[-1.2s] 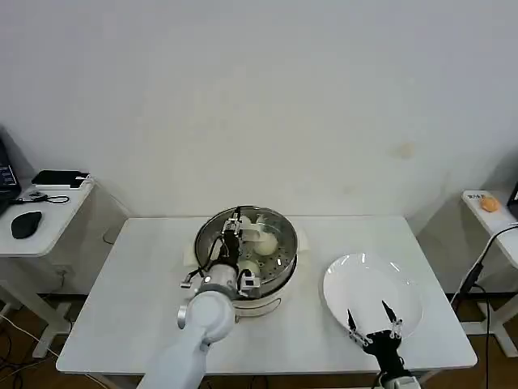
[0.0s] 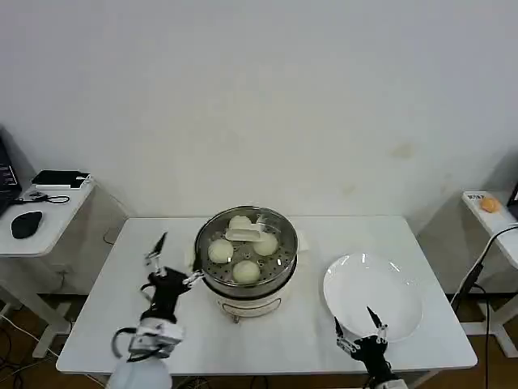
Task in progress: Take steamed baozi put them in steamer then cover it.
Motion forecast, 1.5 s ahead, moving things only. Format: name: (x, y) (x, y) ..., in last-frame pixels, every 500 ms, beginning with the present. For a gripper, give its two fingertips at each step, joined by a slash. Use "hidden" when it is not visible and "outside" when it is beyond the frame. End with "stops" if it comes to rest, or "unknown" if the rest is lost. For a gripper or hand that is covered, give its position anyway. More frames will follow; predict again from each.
robot's left gripper: (180, 230)/(208, 245) (131, 282)/(166, 283) (127, 306)/(162, 305) (126, 313)/(161, 312)

